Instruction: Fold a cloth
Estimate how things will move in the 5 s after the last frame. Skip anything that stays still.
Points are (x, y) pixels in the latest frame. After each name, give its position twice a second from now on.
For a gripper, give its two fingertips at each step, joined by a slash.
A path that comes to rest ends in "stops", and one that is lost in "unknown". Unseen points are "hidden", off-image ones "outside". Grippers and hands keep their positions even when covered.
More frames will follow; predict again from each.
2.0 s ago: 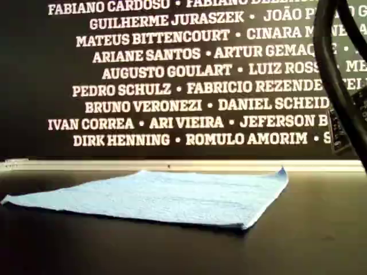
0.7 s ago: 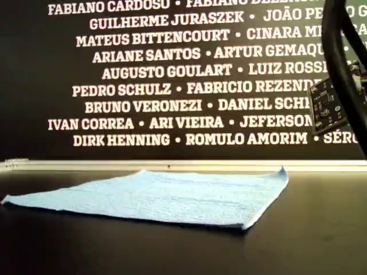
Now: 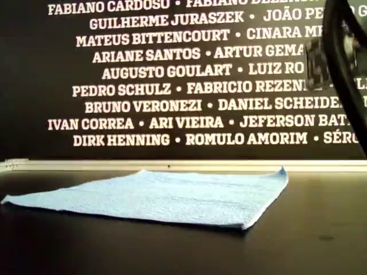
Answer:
left gripper: outside outside outside outside outside outside (0, 206)/(13, 181) (1, 206)/(19, 180) (7, 204)/(28, 178) (9, 203)/(30, 178) (9, 203)/(22, 188)
right gripper: outside (351, 121)/(334, 113) (279, 182)/(271, 164) (245, 200)/(240, 180) (252, 207)/(240, 177) (256, 248)/(237, 215) (243, 236)/(224, 208) (239, 231)/(218, 203) (239, 229)/(218, 200) (239, 229)/(219, 200) (235, 225)/(221, 205)

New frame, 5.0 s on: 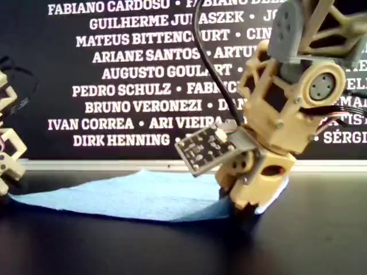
light blue cloth: (168, 196) (168, 197) (168, 197) (143, 194) (135, 205) (133, 195) (140, 187) (143, 180) (154, 178) (161, 176) (165, 174)
left gripper: (9, 203)/(22, 188) (11, 205)/(15, 199) (13, 206)/(16, 201) outside outside outside (24, 174)/(29, 170) (55, 170)/(59, 166) (73, 165)/(78, 161) (83, 161)/(87, 158) (86, 159)/(90, 156)
right gripper: (235, 225)/(221, 205) (231, 221)/(227, 215) (231, 221)/(227, 215) (252, 205)/(249, 199) (263, 210)/(260, 205) (257, 181)/(253, 176) (241, 154)/(239, 150) (232, 156)/(230, 152) (236, 148)/(233, 144) (241, 146)/(239, 142) (249, 146)/(245, 143)

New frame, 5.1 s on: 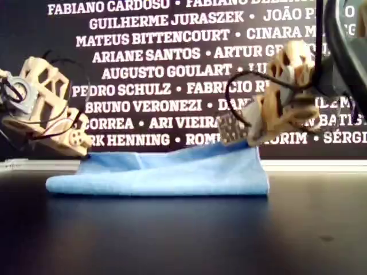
light blue cloth: (166, 174) (159, 186) stops
left gripper: (87, 159)/(91, 155) (88, 162)/(99, 148) (62, 104)/(73, 88) outside outside outside outside outside (6, 194)/(30, 166) (26, 189)/(50, 162) (47, 192)/(66, 163)
right gripper: (250, 147)/(247, 143) (250, 149)/(236, 140) (274, 60)/(263, 49) outside outside outside outside (297, 193)/(293, 171) (268, 184)/(264, 162) (270, 184)/(265, 163) (262, 198)/(254, 174)

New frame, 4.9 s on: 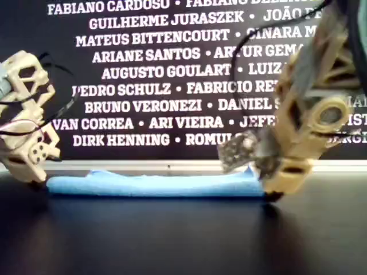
light blue cloth: (159, 186) (161, 186) (162, 185) (162, 185) (162, 186) (162, 186) (159, 174) (159, 175) (148, 193) (141, 200) (142, 203)
left gripper: (44, 191)/(63, 162) (59, 195)/(76, 167) (65, 194)/(80, 166) (65, 194)/(79, 168) (65, 194)/(70, 182) (65, 194)/(68, 187) (49, 171)/(53, 167) (33, 177)/(36, 172) (4, 203)/(6, 197) (0, 213)/(0, 205) outside
right gripper: (264, 199)/(256, 175) (254, 191)/(249, 170) (255, 191)/(251, 170) (254, 191)/(251, 171) (254, 191)/(252, 182) (254, 191)/(253, 185) (256, 168)/(255, 163) (268, 161)/(267, 156) (278, 184)/(276, 179) (283, 185)/(280, 178) (287, 185)/(283, 173)

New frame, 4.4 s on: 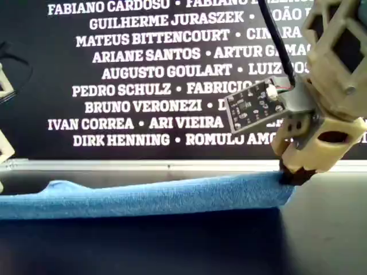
light blue cloth: (140, 199) (141, 202) (142, 206) (143, 210) (143, 210) (143, 210) (142, 208) (141, 208) (140, 206) (144, 201) (139, 192)
right gripper: (282, 184)/(280, 179) (286, 185)/(283, 174) (291, 185)/(285, 169) (295, 185)/(288, 164) (294, 213)/(282, 186) (294, 242)/(275, 208) (278, 233)/(260, 204) (274, 230)/(261, 207) (268, 213)/(263, 204) (258, 175)/(255, 170) (191, 141)/(187, 136)

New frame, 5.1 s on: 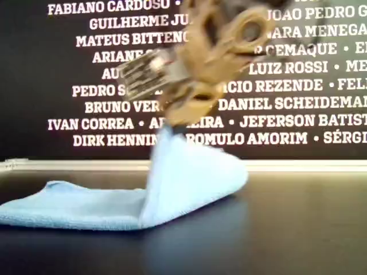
light blue cloth: (138, 190) (110, 190) (83, 189) (77, 196) (77, 201) stops
right gripper: (174, 134)/(171, 129) (106, 133)/(103, 128) (38, 132)/(34, 127) (28, 154)/(25, 149) (33, 125)/(24, 111) (175, 83)/(167, 68) (278, 56)/(271, 40) (325, 45)/(318, 29) outside outside outside

